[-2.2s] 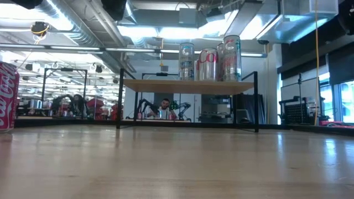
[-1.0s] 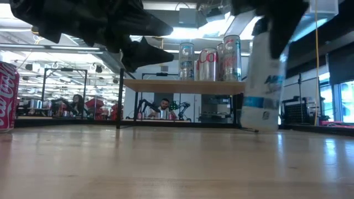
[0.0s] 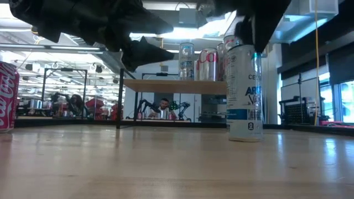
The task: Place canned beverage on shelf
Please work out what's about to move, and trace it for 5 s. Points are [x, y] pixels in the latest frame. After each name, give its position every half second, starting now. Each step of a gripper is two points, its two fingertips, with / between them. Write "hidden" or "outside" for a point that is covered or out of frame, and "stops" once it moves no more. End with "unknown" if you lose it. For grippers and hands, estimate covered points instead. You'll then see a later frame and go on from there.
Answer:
tall white and blue Celsius can: [244, 93] [245, 93] [249, 92] [249, 93] [250, 92] [247, 93] [252, 92] [252, 92] [252, 92] [249, 78] [201, 8]
robot's left gripper: [174, 56]/[173, 33] [197, 39]/[204, 16] [234, 52]/[257, 40] [237, 55]/[259, 41] [244, 47]/[266, 31] [244, 56]/[266, 43] [246, 43]/[270, 29] [241, 54]/[269, 41] [245, 77]/[272, 66] [250, 60]/[263, 53] outside
robot's right gripper: [259, 54]/[249, 65] [282, 31]/[276, 42] [280, 46]/[280, 52] [269, 44]/[272, 48] [269, 46]/[272, 50] [269, 46]/[272, 50] [269, 47]/[272, 51] [268, 48]/[271, 51] [267, 46]/[270, 50] stops

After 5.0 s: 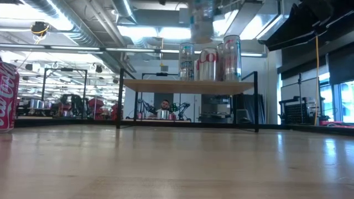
tall white and blue Celsius can: [201, 8] [187, 40] [186, 47] [186, 54] [185, 57] stops
robot's left gripper: outside [190, 34]/[194, 29] [187, 52]/[191, 47] [187, 51]/[192, 45] [187, 46]/[193, 40] [184, 16]/[188, 7] [161, 23]/[168, 13] [87, 33]/[99, 22] [17, 41]/[34, 38] outside outside
robot's right gripper: [266, 44]/[269, 49] [265, 45]/[269, 49] [257, 57]/[264, 57] [256, 60]/[262, 59] [256, 60]/[262, 60] [256, 60]/[262, 59] [252, 56]/[259, 56] [252, 53]/[254, 57] [265, 72]/[265, 80] [270, 82]/[271, 91] [270, 82]/[270, 91]

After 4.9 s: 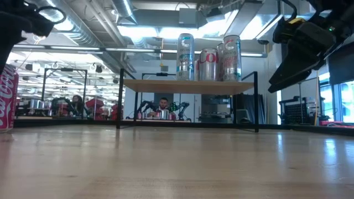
red Coca-Cola can: [3, 97] [6, 97] [12, 98] [28, 95] [78, 70] [131, 45] [157, 35] [157, 32] [159, 31] [161, 32] [161, 33]
robot's left gripper: outside outside outside [15, 85]/[13, 86] [69, 62]/[69, 56] [130, 46]/[129, 33] [147, 35]/[148, 19] [152, 31]/[154, 16] [158, 27]/[160, 11] [159, 28]/[161, 17] [162, 20]/[165, 12]
robot's right gripper: [271, 82]/[270, 91] [270, 82]/[269, 90] [270, 82]/[269, 90] [267, 80]/[265, 86] [249, 50]/[244, 58] [221, 36]/[218, 41] [194, 49]/[194, 50] [187, 53]/[187, 53] [179, 54]/[179, 54] [209, 43]/[209, 43] [233, 38]/[233, 38]

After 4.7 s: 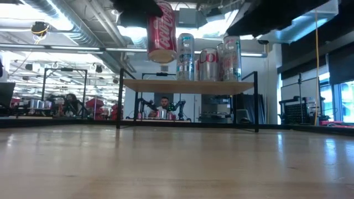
red Coca-Cola can: [161, 32] [161, 33] [163, 44] [164, 55] [165, 64] stops
robot's left gripper: [158, 28]/[161, 17] [160, 26]/[162, 20] [160, 58]/[162, 54] [162, 61]/[163, 57] [165, 54]/[168, 50] [176, 22]/[177, 13] [196, 3]/outside [207, 2]/outside [235, 13]/outside outside outside
robot's right gripper: [228, 34]/[227, 34] [229, 45]/[229, 45] [222, 65]/[222, 65] [220, 70]/[220, 70] [220, 69]/[220, 69] [218, 66]/[217, 66] [237, 50]/[236, 50] [292, 13]/[291, 14] outside outside outside

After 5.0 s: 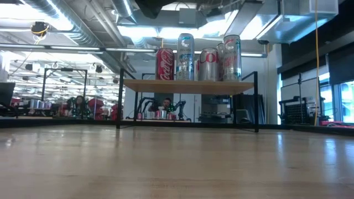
red Coca-Cola can: hidden hidden hidden hidden hidden [311, 52] [237, 88] [234, 100] [232, 103] stops
robot's left gripper: outside outside outside outside outside [200, 57]/[205, 17] [220, 79]/[234, 56] [224, 80]/[239, 62] [231, 70]/[251, 41] [227, 73]/[253, 55] [216, 45]/[243, 31]
robot's right gripper: outside outside outside outside outside outside/[312, 49] [249, 74]/[240, 80] [249, 91]/[237, 96] [270, 71]/[255, 80] [285, 42]/[270, 55] [270, 61]/[263, 67]

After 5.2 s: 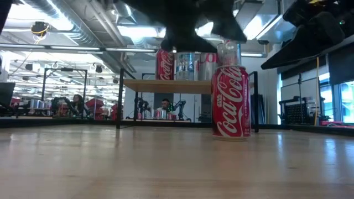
red Coca-Cola can: [231, 103] [231, 103] [233, 102] [225, 85] [181, 27] [165, 54] [162, 60] stops
robot's left gripper: [218, 49]/[243, 38] [222, 74]/[247, 67] [226, 91]/[251, 86] [230, 72]/[249, 66] [175, 17]/[189, 11] [159, 48]/[172, 47] [161, 56]/[173, 54] [160, 57]/[173, 55] [159, 48]/[173, 45] [145, 16]/[153, 8] [151, 24]/[150, 22]

